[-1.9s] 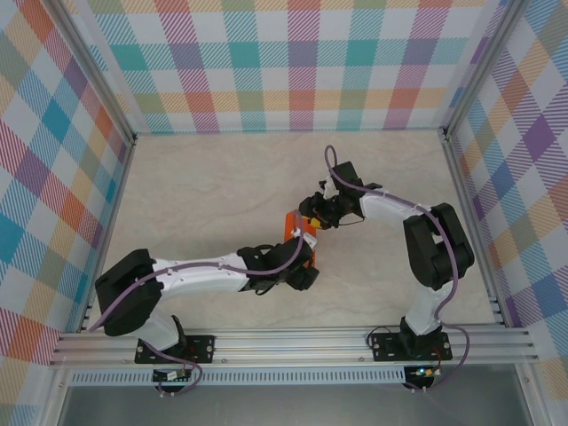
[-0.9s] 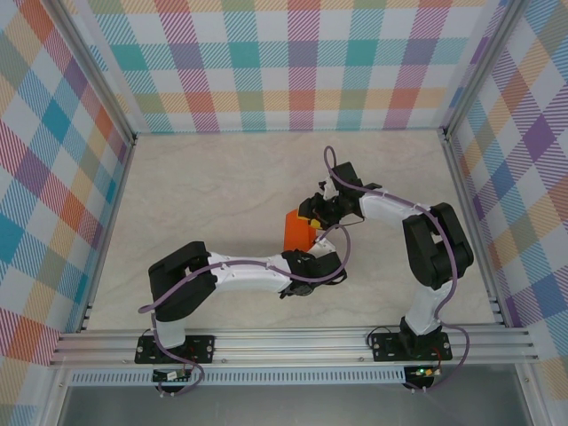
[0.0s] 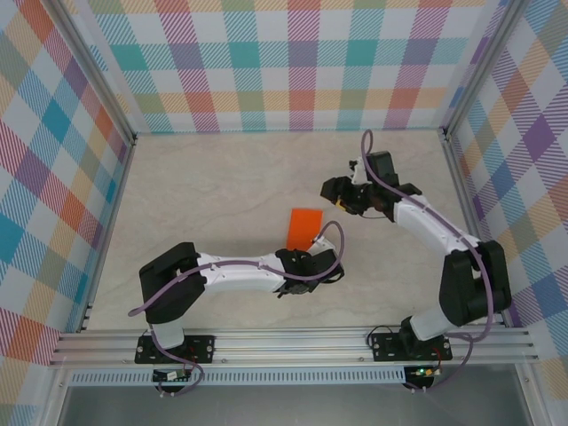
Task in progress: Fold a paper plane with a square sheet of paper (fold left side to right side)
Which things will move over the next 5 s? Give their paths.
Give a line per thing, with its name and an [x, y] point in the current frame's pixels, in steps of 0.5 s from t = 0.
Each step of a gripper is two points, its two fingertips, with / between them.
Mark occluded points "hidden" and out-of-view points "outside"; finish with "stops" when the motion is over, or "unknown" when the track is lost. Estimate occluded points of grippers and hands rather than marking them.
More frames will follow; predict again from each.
robot's left gripper: [305, 262]/[305, 262] [296, 259]/[296, 259] [291, 254]/[291, 254] [286, 251]/[286, 251] [282, 251]/[282, 251] [283, 250]/[283, 250] stops
robot's right gripper: [319, 194]/[331, 201] [331, 246]/[333, 247] [313, 263]/[314, 263] stops

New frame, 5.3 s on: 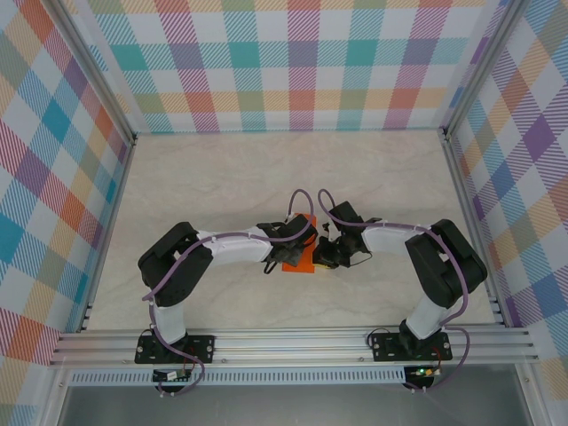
robot's right gripper: [313, 264]/[315, 264] [313, 264]/[315, 264] [313, 264]/[315, 265] [313, 264]/[315, 264] [313, 264]/[315, 264] [313, 264]/[314, 264] [313, 261]/[314, 262] [308, 246]/[309, 246] [299, 241]/[299, 241] [302, 245]/[303, 245] [304, 246]/[304, 246]

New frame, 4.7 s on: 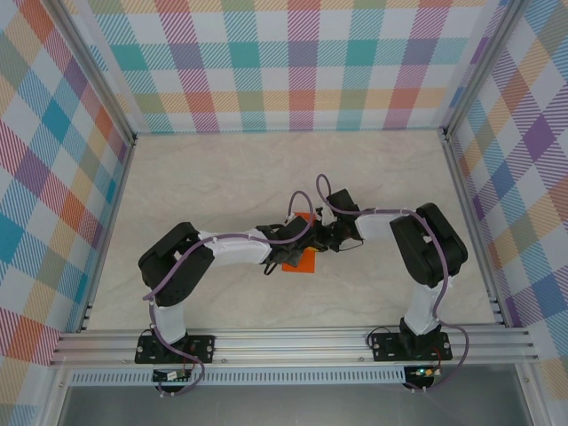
robot's left gripper: [287, 248]/[287, 248] [284, 243]/[290, 245] [289, 257]/[295, 259] [292, 257]/[297, 258] [293, 261]/[297, 262] [292, 261]/[294, 262] stops
robot's right gripper: [303, 245]/[303, 246] [304, 246]/[304, 246] [304, 246]/[304, 246] [304, 246]/[304, 246] [304, 246]/[304, 246] [305, 246]/[305, 246] [305, 241]/[305, 241] [296, 255]/[296, 255] [297, 254]/[297, 254] [304, 250]/[304, 250] [322, 234]/[322, 234]

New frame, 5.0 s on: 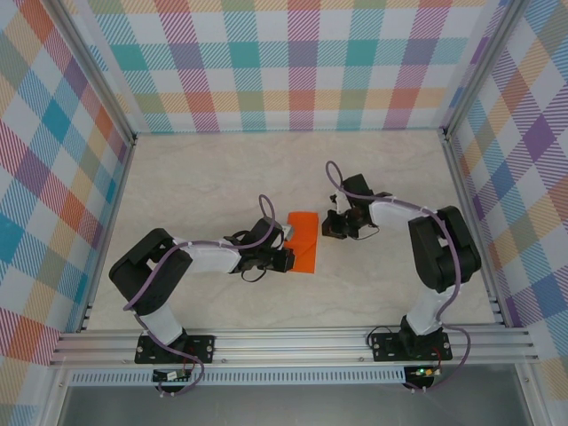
orange paper sheet: [301, 242] [300, 243] [299, 243] [298, 243] [298, 243] [298, 243] [298, 243] [298, 242] [298, 242] [301, 231] [301, 207]
robot's left gripper: [291, 261]/[291, 261] [290, 262]/[290, 262] [292, 261]/[292, 261] [292, 262]/[292, 262] [289, 264]/[289, 264] [281, 268]/[281, 268] [268, 268]/[268, 268] [272, 245]/[285, 245] [279, 245]/[283, 245] [272, 242]/[283, 240] [254, 215]/[273, 212]
robot's right gripper: [322, 234]/[322, 235] [303, 247]/[303, 247] [304, 246]/[304, 246] [305, 246]/[305, 246] [305, 247]/[305, 247] [305, 247]/[305, 247] [303, 244]/[308, 245] [306, 228]/[330, 229] [299, 242]/[317, 247] [295, 240]/[297, 241] [316, 198]/[316, 198]

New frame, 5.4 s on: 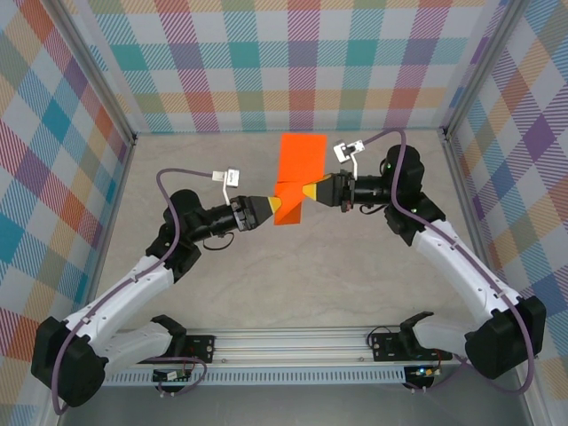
orange paper sheet: [297, 177] [296, 182] [291, 202] [277, 222] [276, 239] [284, 244] [287, 242] stops
robot's left gripper: [274, 201]/[281, 202] [284, 204]/[284, 205] [280, 215]/[280, 215] [269, 237]/[269, 237] [281, 253]/[281, 253] [294, 252]/[302, 257] [286, 236]/[307, 243] [248, 243]/[269, 236] [267, 241]/[281, 234] [278, 235]/[280, 234] [279, 235]/[279, 234]
robot's right gripper: [304, 189]/[304, 189] [300, 193]/[300, 192] [320, 200]/[340, 196] [381, 220]/[418, 225] [396, 223]/[435, 230] [399, 225]/[438, 231] [386, 225]/[423, 229] [315, 227]/[330, 230] [297, 221]/[309, 224] [297, 240]/[312, 238] [283, 288]/[298, 264]

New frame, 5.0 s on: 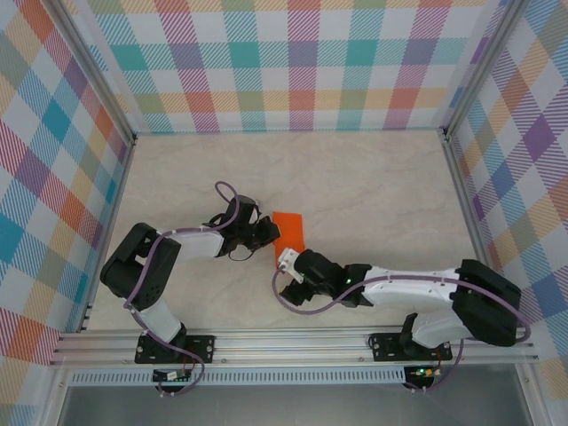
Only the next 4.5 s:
robot's left gripper: [279, 235]/[279, 234] [279, 235]/[279, 235] [275, 238]/[280, 235] [261, 219]/[268, 216] [289, 223]/[291, 223] [292, 226]/[293, 226] [294, 226]/[295, 226] stops
robot's right gripper: [284, 287]/[298, 264] [273, 278]/[282, 256] [280, 265]/[280, 265] [282, 266]/[282, 266] [282, 266]/[282, 266] [283, 264]/[283, 264] [292, 254]/[292, 254] [300, 254]/[300, 254] [304, 249]/[304, 249] [304, 248]/[304, 248]

